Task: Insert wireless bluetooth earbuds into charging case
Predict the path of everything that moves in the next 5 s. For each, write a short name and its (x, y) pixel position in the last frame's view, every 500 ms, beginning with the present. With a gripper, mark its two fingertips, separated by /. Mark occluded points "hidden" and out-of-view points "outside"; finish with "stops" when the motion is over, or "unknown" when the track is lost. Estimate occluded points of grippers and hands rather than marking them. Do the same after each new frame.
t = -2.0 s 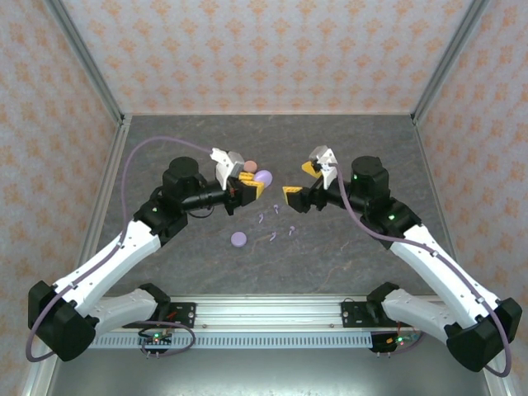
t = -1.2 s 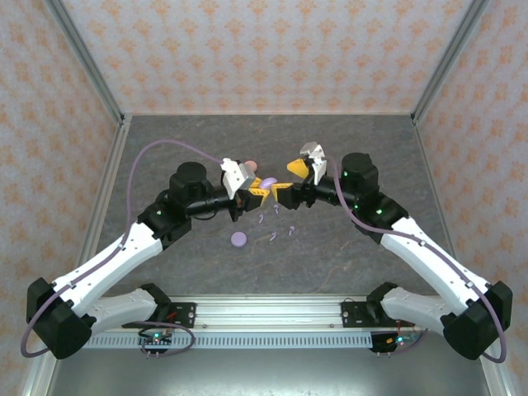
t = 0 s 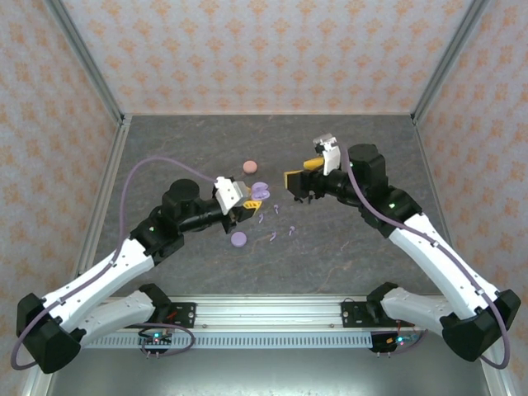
purple charging case: (260, 192) (251, 199) (251, 199) (250, 198) (250, 198) (252, 197) (257, 188) stops
robot's left gripper: (257, 196)/(260, 201) (249, 203)/(251, 208) (249, 203)/(251, 208) (249, 203)/(251, 208) (248, 202)/(251, 207) (250, 202)/(253, 206) (257, 192)/(260, 196) stops
robot's right gripper: (285, 179)/(302, 165) (285, 209)/(301, 206) (287, 225)/(299, 224) (286, 229)/(295, 228) (287, 230)/(293, 229) (287, 211)/(292, 210) (295, 175)/(300, 173) (270, 180)/(275, 177) (262, 181)/(267, 178) (260, 186)/(264, 182) (255, 190)/(267, 181)

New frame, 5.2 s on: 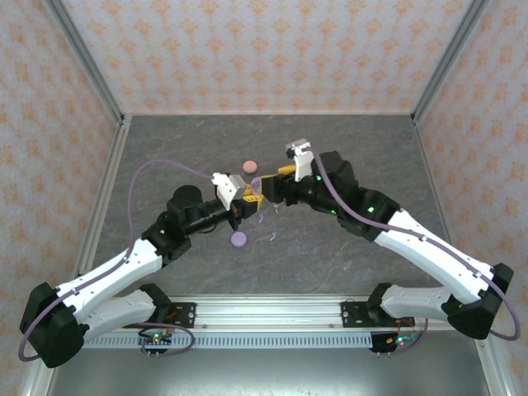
purple charging case: (259, 186) (251, 185) (244, 188) stops
robot's left gripper: (260, 191)/(263, 195) (248, 189)/(251, 193) (243, 192)/(246, 197) (242, 194)/(246, 198) (242, 193)/(245, 197) (242, 193)/(245, 198) (242, 193)/(245, 198) (242, 193)/(245, 198) (242, 193)/(245, 198) (242, 193)/(245, 198) (247, 194)/(250, 197)
robot's right gripper: (261, 183)/(277, 171) (285, 186)/(298, 183) (273, 227)/(283, 225) (272, 233)/(279, 232) (270, 233)/(276, 232) (267, 232)/(274, 231) (268, 229)/(276, 228) (269, 235)/(277, 233) (269, 236)/(275, 235) (272, 235)/(276, 234) (279, 203)/(284, 202)

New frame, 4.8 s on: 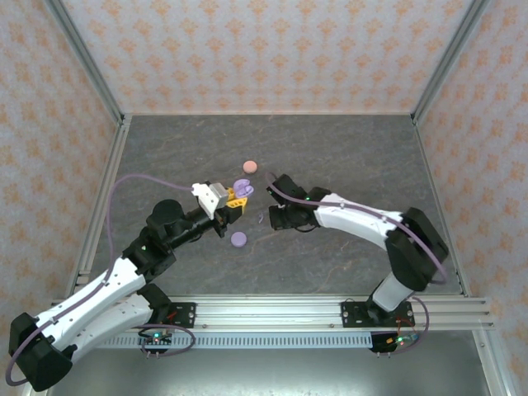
purple charging case: (243, 189) (251, 188) (260, 188) (264, 187) (264, 187) (264, 187) (264, 187) (263, 187) (263, 187) stops
purple earbud: (248, 189) hidden hidden hidden hidden hidden hidden hidden hidden (267, 188) (265, 189)
purple earbud: hidden hidden hidden (260, 189) (260, 189) (259, 190) (281, 215) (309, 245) (334, 272) (353, 286) (360, 291)
robot's left gripper: (242, 194)/(245, 198) (256, 194)/(259, 198) (266, 191)/(268, 195) (267, 192)/(269, 196) (267, 192)/(269, 196) (267, 192)/(269, 196) (267, 192)/(269, 196) (266, 192)/(268, 195) (265, 191)/(267, 194) (263, 191)/(266, 194) (254, 192)/(257, 196)
robot's right gripper: (274, 222)/(278, 221) (285, 186)/(290, 183) (270, 182)/(273, 177) (260, 183)/(264, 177) (260, 183)/(263, 177) (260, 187)/(263, 181) (261, 188)/(264, 182) (260, 192)/(263, 186) (262, 192)/(267, 183) (273, 181)/(283, 170) (319, 210)/(332, 210)

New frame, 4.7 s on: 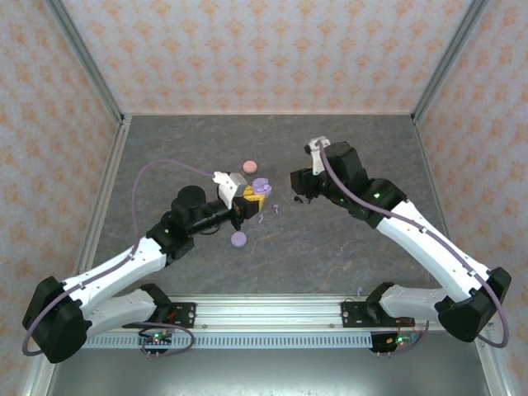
purple charging case: (262, 187) (258, 189) (255, 191) stops
purple earbud: (267, 188) (264, 190) stops
purple earbud: (360, 291) (360, 291) (360, 291) (360, 291) (359, 291) (358, 291) (358, 291) hidden hidden (344, 281) (344, 280)
robot's left gripper: (261, 192)/(264, 195) (253, 194)/(255, 198) stops
robot's right gripper: (292, 178)/(304, 172) (332, 239)/(347, 241) (347, 263)/(363, 274) (349, 272)/(368, 289) (347, 272)/(363, 289) (347, 272)/(363, 288) (347, 273)/(363, 292) (345, 273)/(360, 291) (344, 272)/(358, 288) (330, 260)/(341, 275) (331, 261)/(344, 276)

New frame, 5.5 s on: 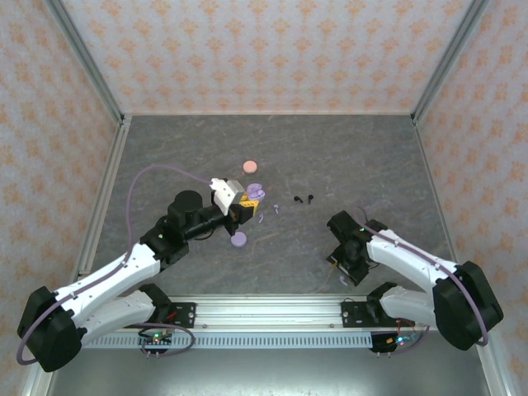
purple earbud: (344, 280) (343, 280) (341, 280) (340, 280) (337, 280) (336, 280) (336, 280) (322, 263) (308, 246) (300, 238) (301, 242)
robot's right gripper: (333, 268)/(348, 279) (335, 273)/(343, 278) (335, 273)/(343, 278) (330, 271)/(342, 279) (327, 273)/(339, 281) (327, 271)/(338, 277) (326, 276)/(335, 279) (327, 276)/(331, 278) (311, 252)/(314, 254) (297, 238)/(300, 240) (294, 238)/(304, 242)

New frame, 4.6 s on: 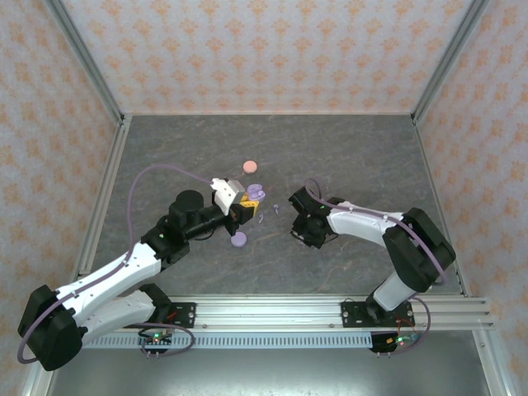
purple charging case: (256, 193) (256, 193) (256, 193) (255, 193) (254, 192) (255, 192) (257, 190) (260, 189) (262, 187) stops
robot's left gripper: (255, 198)/(258, 201) (255, 198)/(258, 202) (255, 198)/(258, 202) (254, 197)/(256, 201) (253, 196)/(256, 200) (252, 196)/(255, 200) (254, 196)/(257, 199) (262, 192)/(265, 195) (266, 190)/(268, 194) stops
robot's right gripper: (297, 239)/(300, 240) (294, 239)/(304, 243) (285, 244)/(295, 248) (292, 235)/(301, 235) (293, 239)/(302, 239) (295, 240)/(300, 240) (285, 208)/(290, 208) (287, 173)/(291, 172) (267, 180)/(270, 178) stops

